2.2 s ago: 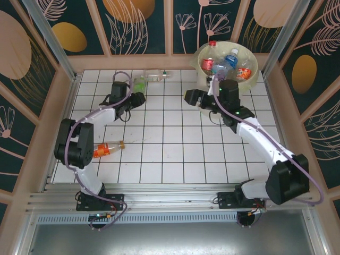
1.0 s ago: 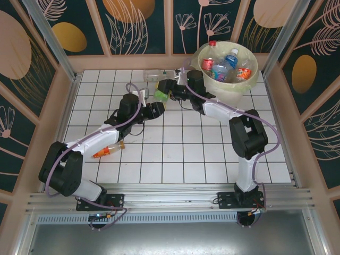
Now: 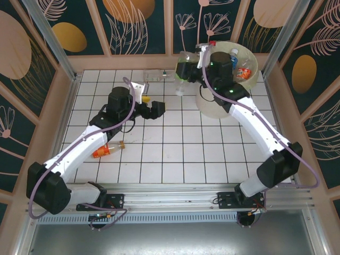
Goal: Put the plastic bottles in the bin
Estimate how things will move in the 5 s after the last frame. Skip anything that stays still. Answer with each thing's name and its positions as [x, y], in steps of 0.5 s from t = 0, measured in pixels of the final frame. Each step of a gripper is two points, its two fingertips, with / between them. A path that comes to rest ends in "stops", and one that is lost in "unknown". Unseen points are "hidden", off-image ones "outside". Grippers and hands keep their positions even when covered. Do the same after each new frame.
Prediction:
clear bottle with green label: [183, 72] [203, 69] [223, 67] [234, 68] [231, 76] [232, 76] [231, 77] hidden [235, 76] stops
robot's left gripper: [150, 99]/[165, 104] [148, 101]/[163, 108] [147, 102]/[163, 108] [148, 103]/[163, 109] [148, 104]/[164, 110] [129, 109]/[149, 110] [108, 123]/[127, 118] [97, 125]/[115, 117] [87, 125]/[101, 112] [81, 104]/[89, 90] [82, 102]/[90, 88]
robot's right gripper: [177, 65]/[186, 64] [227, 50]/[238, 51] [240, 47]/[251, 49] [231, 64]/[242, 66] [228, 61]/[244, 63] [236, 54]/[244, 55] [232, 63]/[239, 65] [210, 64]/[220, 63] [155, 109]/[163, 101] [121, 149]/[127, 137] [106, 153]/[112, 138]

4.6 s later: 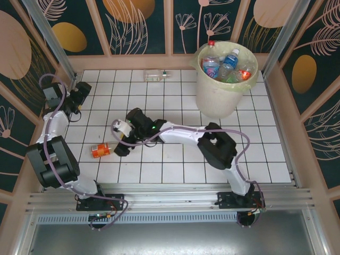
clear bottle with orange label: [107, 149] [107, 149] [107, 147] [112, 145] [133, 126] [171, 88] [215, 47] [229, 36] [227, 42] [225, 48] [223, 51]
robot's left gripper: [81, 102]/[89, 88] [83, 102]/[90, 88] [84, 102]/[91, 89] [85, 104]/[93, 91] [96, 98]/[105, 86] [119, 89]/[130, 83] [132, 97]/[144, 93] [133, 100]/[146, 98] stops
robot's right gripper: [116, 151]/[122, 138] [105, 153]/[111, 139] [103, 155]/[109, 141] [105, 151]/[110, 141] [127, 137]/[134, 128] [157, 93]/[167, 87] [204, 50]/[217, 49] [221, 36]/[233, 37] [221, 40]/[232, 42] [220, 40]/[233, 42] [224, 31]/[239, 34]

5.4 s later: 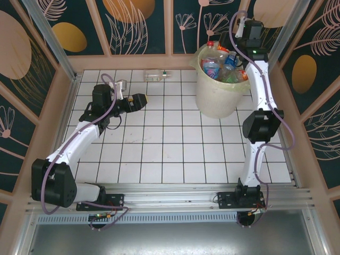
robot's left gripper: [134, 101]/[147, 98] [133, 100]/[146, 98] [134, 100]/[147, 97] [129, 89]/[145, 87] [136, 78]/[151, 82] [136, 79]/[151, 81] [137, 72]/[152, 69] [139, 76]/[152, 70] [142, 77]/[151, 71] [145, 76]/[154, 72] [148, 82]/[155, 79]
robot's right gripper: [223, 37]/[233, 39] [218, 45]/[227, 46] [218, 48]/[229, 50] [218, 42]/[232, 44] [219, 59]/[234, 60] [194, 80]/[208, 77] [195, 80]/[210, 76] [197, 79]/[212, 75] stops

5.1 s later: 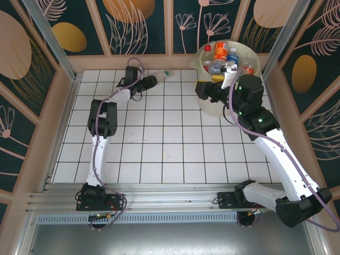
clear bottle with white label: [158, 76] [159, 78] [160, 78] [161, 78] [162, 79] [162, 78] [163, 78] [166, 80] [169, 83] [172, 86] [190, 75]
robot's left gripper: [148, 84]/[155, 81] [158, 93]/[166, 91] [144, 85]/[159, 84] [150, 87]/[163, 87] [154, 88]/[163, 88] [157, 91]/[164, 91] [158, 87]/[164, 87] [162, 99]/[168, 99] [167, 102]/[172, 102] [167, 101]/[173, 102] [166, 102]/[177, 104]
robot's right gripper: [197, 81]/[212, 78] [197, 82]/[212, 79] [198, 82]/[213, 79] [198, 82]/[213, 79] [198, 83]/[213, 79] [195, 86]/[209, 82] [190, 87]/[203, 89] [175, 82]/[185, 89] [170, 77]/[179, 84] [171, 78]/[177, 82] [170, 75]/[176, 79]

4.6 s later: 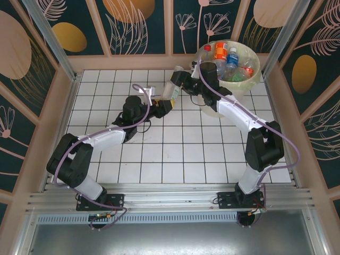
clear bottle with white label: [173, 87] [194, 73] [215, 59] [236, 45] [235, 49] [234, 49] [239, 44] [236, 50] [231, 60] [228, 64] [227, 66]
robot's left gripper: [167, 101]/[173, 102] [165, 101]/[176, 104] [158, 101]/[172, 106] [158, 103]/[171, 107] [158, 106]/[171, 110] stops
robot's right gripper: [171, 78]/[177, 82] [170, 71]/[177, 75] [197, 48]/[206, 50] [233, 38]/[243, 40] [230, 41]/[240, 44] [232, 40]/[242, 43] [240, 31]/[250, 35] [232, 47]/[242, 50] [225, 54]/[236, 56] [230, 40]/[245, 44] [224, 51]/[231, 53]

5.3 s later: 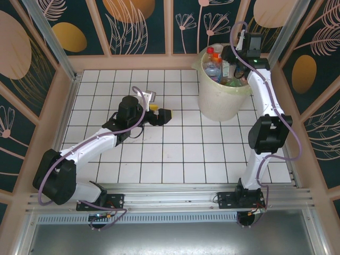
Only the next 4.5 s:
clear bottle with green label: [234, 82] [235, 82] [234, 83] [234, 82] [234, 82] [230, 80] [218, 72] [215, 70] stops
clear bottle with orange label: [217, 60] [216, 61] [216, 62] [216, 62] [216, 62] [212, 60] [203, 52] stops
clear bottle with white label: [227, 66] [228, 66] [227, 67] [227, 66] [227, 66] [223, 64] [212, 56] [209, 55] stops
white bin with liner: [227, 81] [227, 82] [226, 82] [226, 82] [226, 82] [222, 80] [212, 73] [210, 72] stops
robot's left gripper: [158, 107]/[172, 111] [158, 107]/[172, 111] [158, 107]/[172, 111] [157, 106]/[171, 111] [157, 107]/[171, 111] [157, 107]/[171, 111] [156, 107]/[170, 111] [147, 103]/[163, 107] [118, 105]/[137, 106] [95, 122]/[115, 118]
robot's right gripper: [225, 52]/[233, 54] [226, 41]/[238, 44] [223, 51]/[236, 53] [254, 62]/[274, 72] [246, 76]/[260, 87] [239, 74]/[250, 84] [220, 72]/[231, 80] [234, 77]/[248, 84] [239, 104]/[255, 113] [236, 115]/[254, 121]

